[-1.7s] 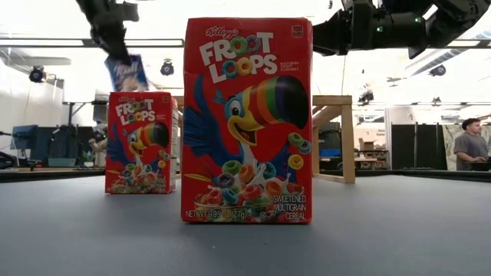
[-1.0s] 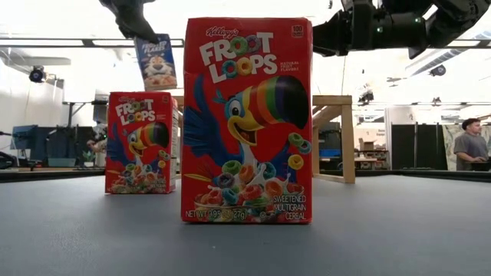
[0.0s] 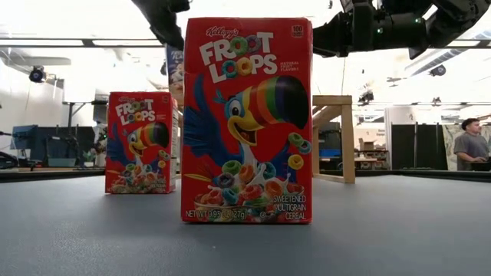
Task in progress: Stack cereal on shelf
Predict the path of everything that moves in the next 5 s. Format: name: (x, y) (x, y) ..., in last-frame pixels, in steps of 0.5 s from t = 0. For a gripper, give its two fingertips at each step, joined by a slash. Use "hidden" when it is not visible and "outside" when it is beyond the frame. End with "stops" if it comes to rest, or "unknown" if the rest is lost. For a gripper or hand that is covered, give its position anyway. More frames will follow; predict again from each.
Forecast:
blue Frosted Flakes box: (184, 67) (190, 69) (194, 70) stops
robot's left gripper: (186, 54)/(184, 50) (192, 63)/(190, 60) (197, 64)/(194, 60) (197, 68)/(194, 64) (191, 57)/(188, 53) (161, 30)/(157, 23) (127, 42)/(120, 30) (106, 65)/(97, 51) (53, 56)/(38, 34) (15, 49)/outside outside

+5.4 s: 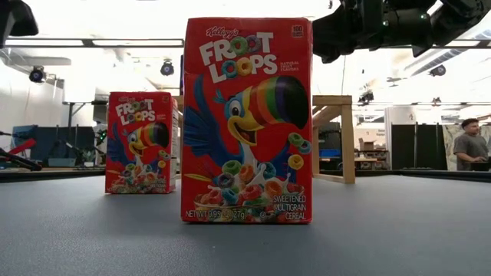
robot's left gripper: outside outside outside outside outside outside outside outside outside outside (107, 11)/(97, 8)
robot's right gripper: (298, 33)/(293, 42) (297, 26)/(292, 35) (295, 17)/(291, 27) (295, 12)/(291, 24) (295, 15)/(291, 26) (296, 28)/(291, 38) stops

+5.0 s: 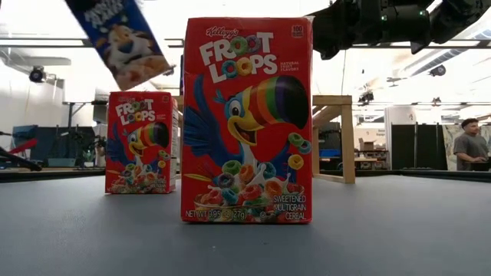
blue Frosted Flakes box: (120, 35) (143, 29) (159, 30) (171, 37) (178, 48) (186, 56) (184, 60) (183, 64) (187, 67) stops
robot's left gripper: (107, 11)/(97, 8) (131, 10)/(128, 8) (151, 13)/(149, 11) (161, 22)/(161, 20) (167, 30)/(166, 28) (176, 42)/(175, 38) (174, 46)/(171, 42) (174, 50)/(170, 45) (179, 56)/(176, 52) (176, 54)/(172, 49) (162, 19)/(160, 11)

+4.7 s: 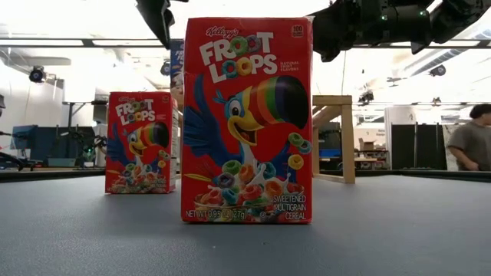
robot's left gripper: (166, 49)/(162, 44) outside outside (135, 31)/(131, 18) (140, 39)/(138, 28) (143, 46)/(141, 37) (143, 48)/(142, 39) stops
robot's right gripper: (296, 26)/(292, 38) (297, 29)/(292, 41) (297, 33)/(293, 45) (315, 49)/(304, 64) (293, 62)/(284, 80) (285, 87)/(278, 100) (281, 86)/(275, 105) (282, 93)/(276, 113) (263, 126)/(257, 143) (259, 131)/(255, 142) (264, 104)/(261, 115)

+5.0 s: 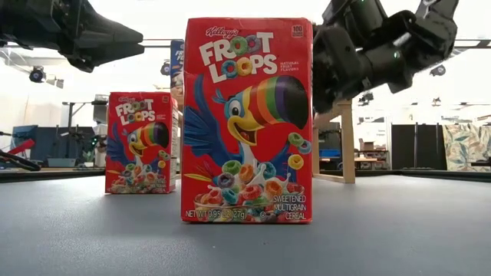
robot's right gripper: (264, 104)/(261, 115) (267, 64)/(263, 74) (275, 21)/(274, 29) (261, 47)/(260, 53) (250, 60)/(250, 65) (255, 64)/(256, 69) (255, 64)/(255, 69) (254, 61)/(254, 67) (256, 47)/(255, 55) (276, 29)/(278, 34) (301, 53)/(304, 57)

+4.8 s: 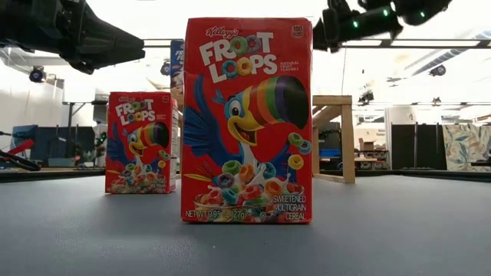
robot's left gripper: (144, 54)/(142, 47) (144, 54)/(142, 47) (144, 54)/(143, 47) (144, 54)/(143, 47) (144, 54)/(143, 47) (144, 54)/(143, 46) (143, 59)/(142, 49) (138, 53)/(133, 41) (128, 44)/(118, 28) stops
robot's right gripper: (294, 41)/(297, 45) (306, 67)/(308, 71) (300, 97)/(304, 98) (302, 100)/(307, 101) (303, 97)/(308, 99) (313, 67)/(314, 71) (344, 42)/(337, 55) (365, 19)/(352, 39) (424, 9)/(408, 33) outside outside

